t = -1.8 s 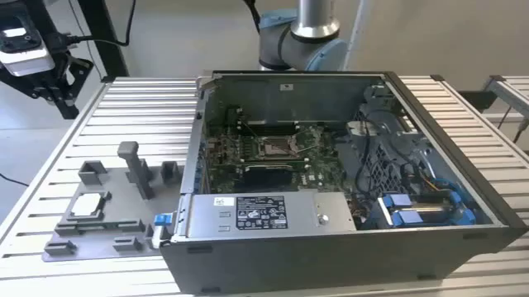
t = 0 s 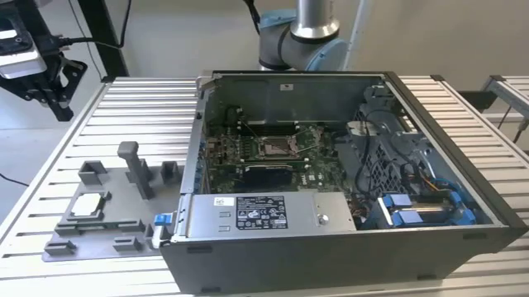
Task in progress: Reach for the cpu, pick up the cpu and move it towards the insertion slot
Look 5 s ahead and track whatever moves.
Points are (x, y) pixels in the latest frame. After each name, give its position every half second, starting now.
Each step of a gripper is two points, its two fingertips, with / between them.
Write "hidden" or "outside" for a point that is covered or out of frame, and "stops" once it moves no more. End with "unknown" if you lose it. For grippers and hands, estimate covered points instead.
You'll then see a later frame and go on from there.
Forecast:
gripper: (66, 114)/(66, 114) (58, 117)/(58, 117) (54, 118)/(54, 118) (53, 118)/(53, 118) (79, 112)/(18, 112) (79, 112)/(18, 112) (79, 112)/(18, 112) (80, 113)/(20, 113) (81, 116)/(22, 116) (82, 120)/(24, 120) (84, 123)/(26, 123)

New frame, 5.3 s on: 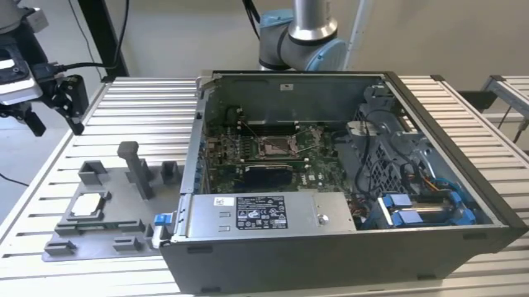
gripper: (85, 125)/(27, 125) (86, 128)/(29, 128) (86, 131)/(29, 132) (86, 136)/(30, 136) (87, 139)/(30, 140) (87, 143)/(31, 143) (87, 146)/(31, 147) (88, 150)/(32, 151) (89, 154)/(34, 155) (91, 158)/(36, 159) (93, 162)/(39, 163)

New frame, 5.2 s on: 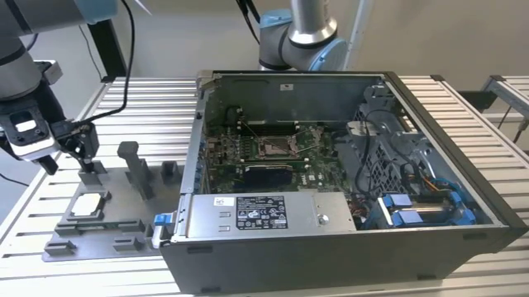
gripper: (93, 163)/(40, 164) (95, 166)/(42, 168) (97, 170)/(44, 171) (98, 173)/(46, 174) (99, 176)/(48, 178) (100, 180)/(49, 181) (101, 183)/(50, 185) (101, 187)/(51, 189) (102, 191)/(51, 193) (102, 193)/(53, 195) (104, 195)/(54, 196)

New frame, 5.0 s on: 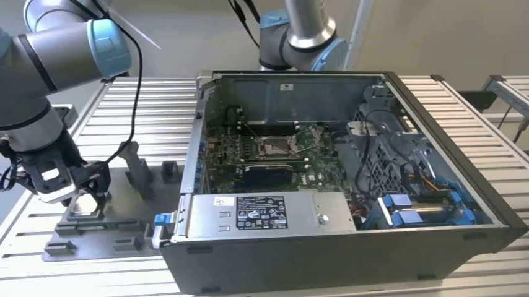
silver square CPU: (87, 204) (87, 204) (87, 204) (86, 203) (86, 203) (86, 203) (85, 202) (81, 198) (76, 192) (72, 188) (69, 185)
gripper: (104, 195)/(54, 196) (105, 196)/(56, 197) (105, 197)/(57, 198) (106, 197)/(57, 199) (84, 201)/(84, 201) (84, 201)/(84, 201) (83, 200)/(83, 200) (80, 196)/(80, 196) (76, 189)/(76, 189) (73, 186)/(73, 186) (71, 183)/(71, 183)

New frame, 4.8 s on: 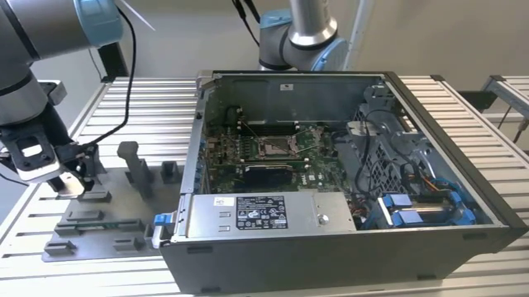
silver square CPU: (71, 186) (67, 182) (65, 179) (62, 176) (61, 174) (60, 172) (58, 171) (55, 167) (51, 161) (45, 154) (40, 148)
gripper: (72, 184)/(72, 184) (69, 181)/(69, 181) (67, 177)/(67, 177) (65, 174)/(65, 174) (64, 173)/(64, 173) (63, 171)/(63, 171) (61, 169)/(61, 169) (58, 165)/(58, 165) (54, 159)/(54, 159) (50, 153)/(50, 153) (45, 146)/(45, 146)

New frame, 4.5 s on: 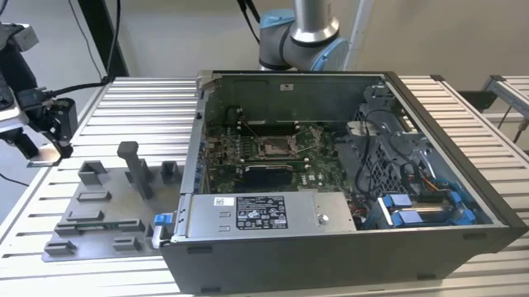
silver square CPU: (45, 154) (40, 148) (35, 141) (30, 135) (26, 131) (24, 127) (21, 123) (18, 120) (34, 119) (49, 119) (65, 118)
gripper: (50, 153)/(50, 153) (45, 146)/(45, 146) (41, 139)/(41, 139) (37, 133)/(37, 133) (32, 127)/(32, 127) (28, 121)/(28, 121) (27, 119)/(27, 119) (28, 119)/(28, 119) (39, 119)/(39, 119) (57, 119)/(57, 119) (74, 119)/(74, 119)

